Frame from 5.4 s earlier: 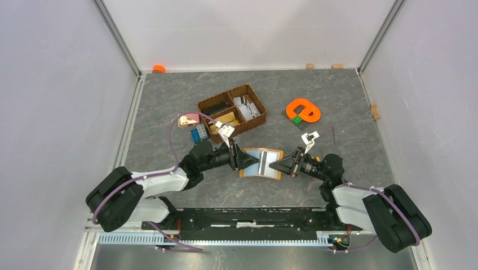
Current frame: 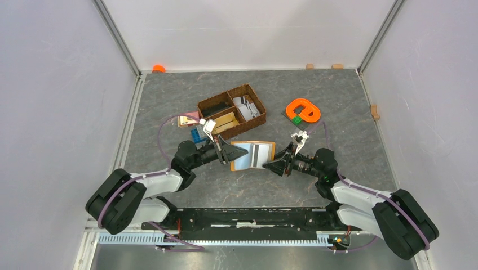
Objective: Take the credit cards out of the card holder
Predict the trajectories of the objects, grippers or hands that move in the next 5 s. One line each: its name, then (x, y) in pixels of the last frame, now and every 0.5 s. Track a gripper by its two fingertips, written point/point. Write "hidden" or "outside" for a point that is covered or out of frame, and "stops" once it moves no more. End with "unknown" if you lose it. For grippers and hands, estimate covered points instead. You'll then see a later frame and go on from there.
tan card holder with blue sleeves: (252, 156) (251, 156) (250, 156) (253, 158) (257, 160) (255, 160) (251, 158) (246, 152) (240, 127) (236, 107) (240, 119)
robot's left gripper: (247, 150)/(247, 150) (245, 150)/(245, 150) (243, 149)/(244, 149) (250, 156)/(250, 156) (253, 156)/(253, 156) (250, 154)/(250, 154) (247, 151)/(247, 151) (243, 148)/(243, 148) (242, 122)/(242, 123) (237, 105)/(237, 105) (243, 122)/(243, 122)
robot's right gripper: (263, 164)/(265, 160) (261, 158)/(263, 155) (261, 155)/(263, 150) (266, 156)/(270, 151) (266, 158)/(270, 152) (268, 162)/(269, 159) (264, 167)/(265, 165) (258, 163)/(259, 160) (250, 138)/(251, 138) (243, 120)/(244, 118) (251, 138)/(253, 136)

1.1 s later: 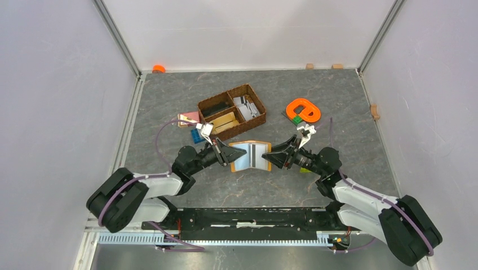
tan card holder with blue sleeves: (250, 156) (254, 158) (257, 160) (254, 159) (250, 157) (244, 146) (239, 121) (237, 109) (241, 121) (244, 128) (244, 128)
robot's left gripper: (245, 150)/(246, 150) (251, 156)/(251, 156) (253, 156)/(253, 157) (249, 153)/(250, 154) (246, 151)/(246, 151) (242, 146)/(242, 147) (241, 113)/(241, 113) (238, 113)/(239, 113) (243, 122)/(244, 122) (244, 123)/(244, 123) (246, 125)/(246, 125)
robot's right gripper: (262, 154)/(265, 149) (266, 157)/(270, 152) (266, 159)/(271, 152) (267, 163)/(268, 160) (263, 168)/(263, 166) (258, 161)/(259, 158) (247, 130)/(248, 128) (247, 128)/(249, 127) (251, 137)/(252, 135) stops

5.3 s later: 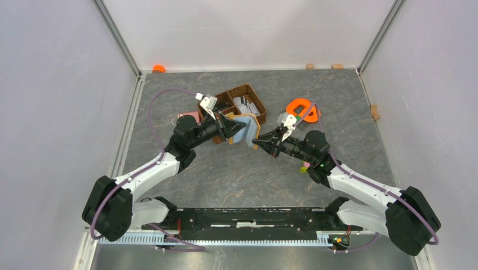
tan card holder with blue sleeves: (244, 129) (248, 131) (251, 132) (251, 132) (250, 131) (247, 129) (247, 128) (248, 127) (249, 126) (252, 124) (254, 122)
robot's left gripper: (246, 124)/(246, 124) (246, 121)/(246, 121) (248, 127)/(248, 127) (248, 129)/(248, 129) (244, 123)/(245, 123) (241, 122)/(241, 122) (242, 122)/(242, 123) (242, 123)/(242, 123) (225, 121)/(232, 123) (218, 123)/(224, 125) (248, 134)/(251, 137)
robot's right gripper: (253, 138)/(254, 137) (256, 132)/(256, 131) (259, 126)/(260, 125) (256, 132)/(256, 130) (257, 132)/(258, 129) (258, 139)/(259, 133) (258, 136)/(259, 132) (259, 133)/(259, 132) (261, 131)/(261, 131) (265, 129)/(265, 128) (264, 129)/(265, 128)

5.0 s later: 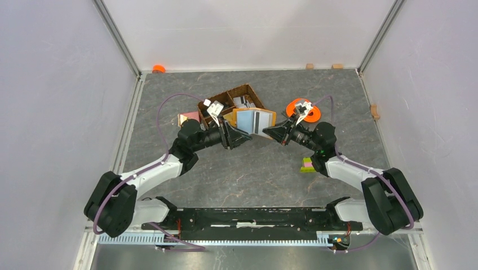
tan card holder with blue sleeves: (254, 122) (253, 124) (252, 125) (251, 126) (252, 125) (252, 126) (252, 125) (251, 126) (251, 127) (252, 127) (255, 136)
robot's left gripper: (248, 134)/(252, 137) (253, 131)/(254, 132) (249, 125)/(251, 126) (250, 126)/(251, 126) (252, 126)/(252, 126) (251, 127)/(251, 127) (252, 127)/(252, 127) (251, 128)/(251, 128) (251, 129)/(251, 129) (252, 129)/(253, 130) (256, 137)/(256, 137)
robot's right gripper: (264, 129)/(265, 128) (263, 131)/(263, 130) (262, 132)/(262, 132) (261, 133)/(261, 132) (261, 133)/(261, 133) (261, 134)/(261, 134) (261, 134)/(261, 134) (261, 134)/(261, 133) (261, 135)/(261, 134) stops

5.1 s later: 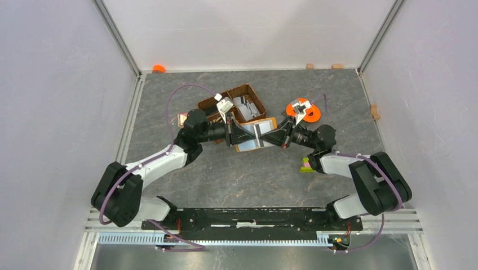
robot's left gripper: (255, 136)/(255, 136) (257, 133)/(257, 133) (258, 131)/(258, 131) (255, 128)/(255, 128) (237, 122)/(243, 124) (226, 119)/(234, 118) (226, 133)/(239, 129) (229, 141)/(241, 140) (239, 139)/(248, 140) (249, 141)/(249, 141) (244, 142)/(244, 142)
robot's right gripper: (260, 135)/(260, 135) (260, 133)/(260, 133) (261, 132)/(261, 132) (259, 130)/(259, 129) (259, 129)/(259, 129) (259, 115)/(260, 115) (263, 131)/(264, 131) (263, 137)/(264, 137) (262, 136)/(263, 136) (258, 141)/(258, 141) (265, 141)/(268, 140)

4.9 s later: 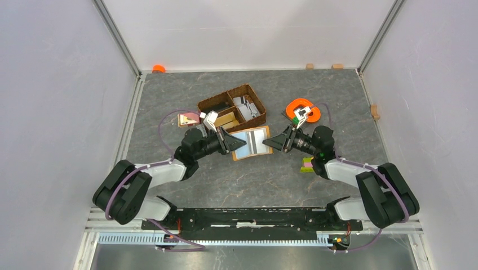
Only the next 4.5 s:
robot's left gripper: (245, 142)/(245, 142) (244, 142)/(244, 142) (246, 143)/(246, 143) (244, 143)/(245, 143) (230, 136)/(236, 135) (241, 141)/(246, 142) (248, 143)/(254, 143) (221, 135)/(234, 130) (227, 134)/(238, 135) (245, 143)/(252, 145)

